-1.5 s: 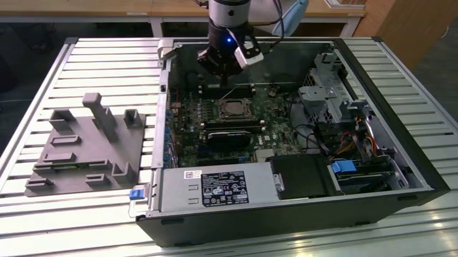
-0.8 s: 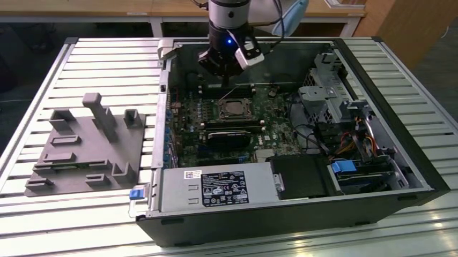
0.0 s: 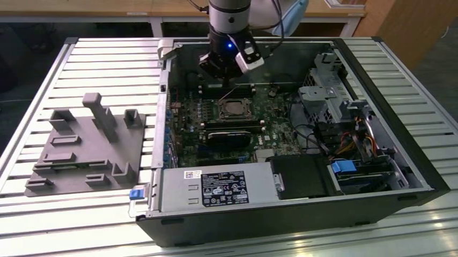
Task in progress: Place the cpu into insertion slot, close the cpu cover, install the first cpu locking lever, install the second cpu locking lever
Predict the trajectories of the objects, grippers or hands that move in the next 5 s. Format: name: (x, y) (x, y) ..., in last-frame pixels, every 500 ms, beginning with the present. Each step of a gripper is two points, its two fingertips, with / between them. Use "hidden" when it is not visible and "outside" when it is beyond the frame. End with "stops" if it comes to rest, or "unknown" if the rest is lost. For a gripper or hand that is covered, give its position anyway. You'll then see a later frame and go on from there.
gripper: (226, 92)/(226, 92) (227, 92)/(226, 92) (228, 93)/(228, 93) (229, 93)/(229, 93) (229, 93)/(229, 93) (230, 93)/(230, 93) (232, 93)/(231, 93) (233, 94)/(233, 94) (236, 94)/(235, 94) stops

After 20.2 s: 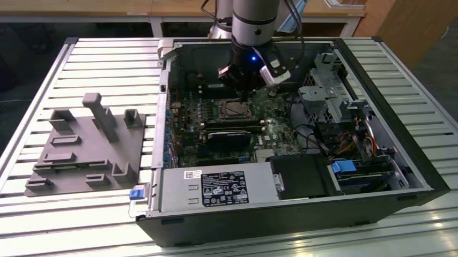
gripper: (243, 105)/(243, 105) (244, 110)/(244, 110) (243, 110)/(243, 110) (243, 106)/(242, 106) (242, 110)/(242, 110) (242, 112)/(242, 112) (241, 113)/(241, 113) (239, 114)/(239, 114) (233, 116)/(233, 116) (229, 118)/(229, 118) (229, 119)/(229, 119)

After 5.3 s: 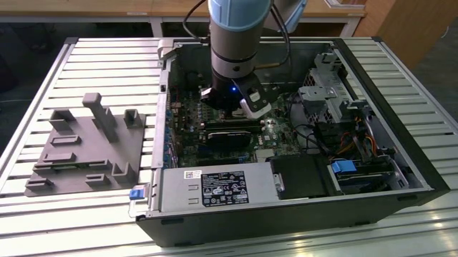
gripper: (229, 120)/(229, 120) (228, 122)/(228, 122) (227, 123)/(227, 123) (226, 124)/(226, 124) (225, 123)/(224, 123) (223, 123)/(223, 123) stops

